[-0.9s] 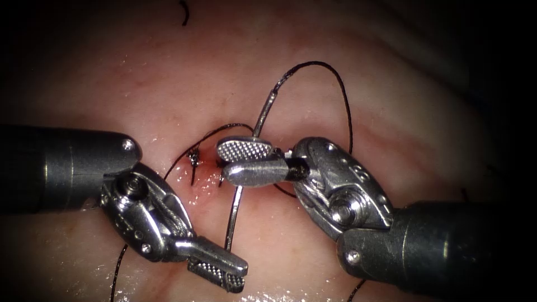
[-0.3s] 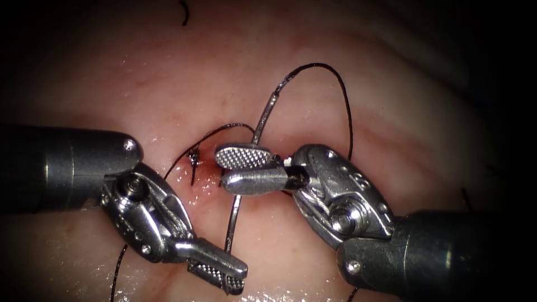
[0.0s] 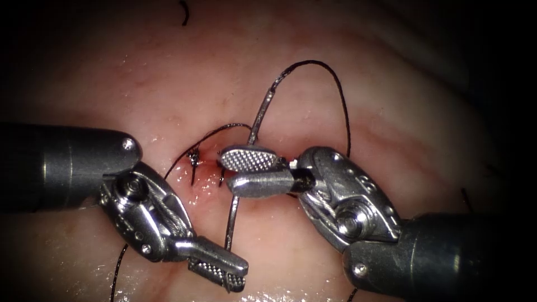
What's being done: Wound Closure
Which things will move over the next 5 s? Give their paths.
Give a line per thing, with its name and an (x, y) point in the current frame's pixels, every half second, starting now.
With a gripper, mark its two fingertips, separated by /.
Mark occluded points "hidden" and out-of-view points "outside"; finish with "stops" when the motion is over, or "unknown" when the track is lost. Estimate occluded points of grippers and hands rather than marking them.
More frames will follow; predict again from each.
curved suture needle: (238, 180) (236, 174) (237, 179) (241, 184) (245, 190) (251, 195) (255, 198) (261, 200) (280, 198) (298, 193) (315, 186)
black suture thread: (248, 154) (244, 151) (245, 153) (246, 156) (247, 159) (249, 162) (250, 164) (251, 165) (254, 167) (258, 167) (262, 169)
left gripper: (247, 267)/(243, 286) (249, 261)/(247, 280) (252, 267)/(249, 285) (259, 270)/(255, 287) (263, 277)/(259, 292) (267, 287)/(262, 300) (270, 292)/(265, 301) (271, 287)/(265, 301) (269, 250)/(256, 301) (259, 222)/(247, 301) (260, 211)/(257, 281)
right gripper: (220, 156)/(228, 185) (244, 154)/(252, 192) (267, 135)/(271, 179) (268, 126)/(267, 168) (256, 135)/(252, 177) (237, 145)/(234, 181) (231, 153)/(229, 179) (233, 157)/(233, 174) (259, 145)/(260, 162) (281, 135)/(281, 152) (300, 127)/(299, 143)

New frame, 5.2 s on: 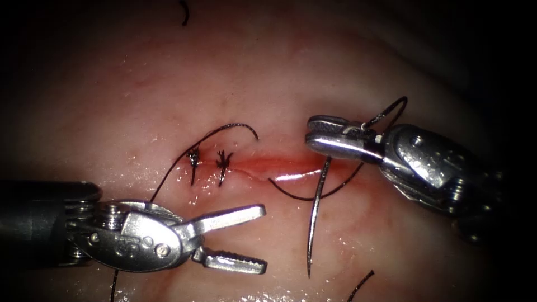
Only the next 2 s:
left gripper: (264, 210)/(266, 268) (259, 200)/(260, 223) (260, 187)/(259, 197) (265, 177)/(263, 187) (256, 168)/(254, 176)

